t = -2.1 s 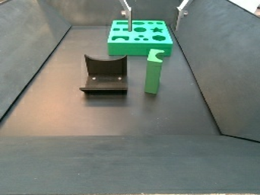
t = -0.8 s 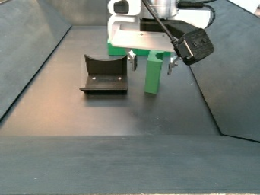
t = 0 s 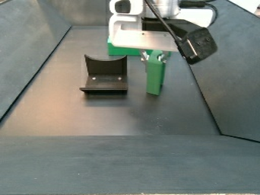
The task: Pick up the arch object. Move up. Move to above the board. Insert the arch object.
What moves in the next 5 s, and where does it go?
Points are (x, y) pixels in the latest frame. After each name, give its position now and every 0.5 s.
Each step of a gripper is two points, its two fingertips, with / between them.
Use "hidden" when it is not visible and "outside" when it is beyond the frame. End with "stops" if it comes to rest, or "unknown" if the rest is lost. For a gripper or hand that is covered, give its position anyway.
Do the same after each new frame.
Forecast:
green arch block: (156, 72) (157, 71) (158, 54) (160, 29) (163, 9) (162, 1) hidden hidden hidden hidden hidden
gripper: (145, 70)/(159, 72) (146, 70)/(160, 71) (146, 52)/(161, 54) (149, 23)/(165, 27) outside outside outside outside outside outside outside

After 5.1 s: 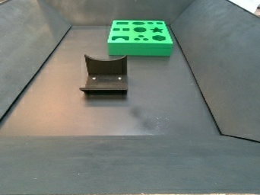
green arch block: hidden hidden (127, 9) (125, 22) (122, 23) stops
gripper: outside outside (124, 3)/(125, 7) (123, 17)/(123, 21) (119, 19)/(119, 23) (121, 19)/(122, 23) stops

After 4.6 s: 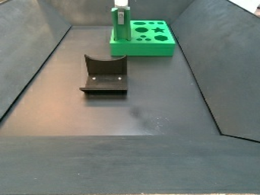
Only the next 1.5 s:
green arch block: (121, 25) (123, 25) (124, 33) (125, 38)
gripper: (120, 20)/(120, 24) (121, 20)/(122, 24) (123, 27)/(124, 31) (124, 34)/(125, 38)

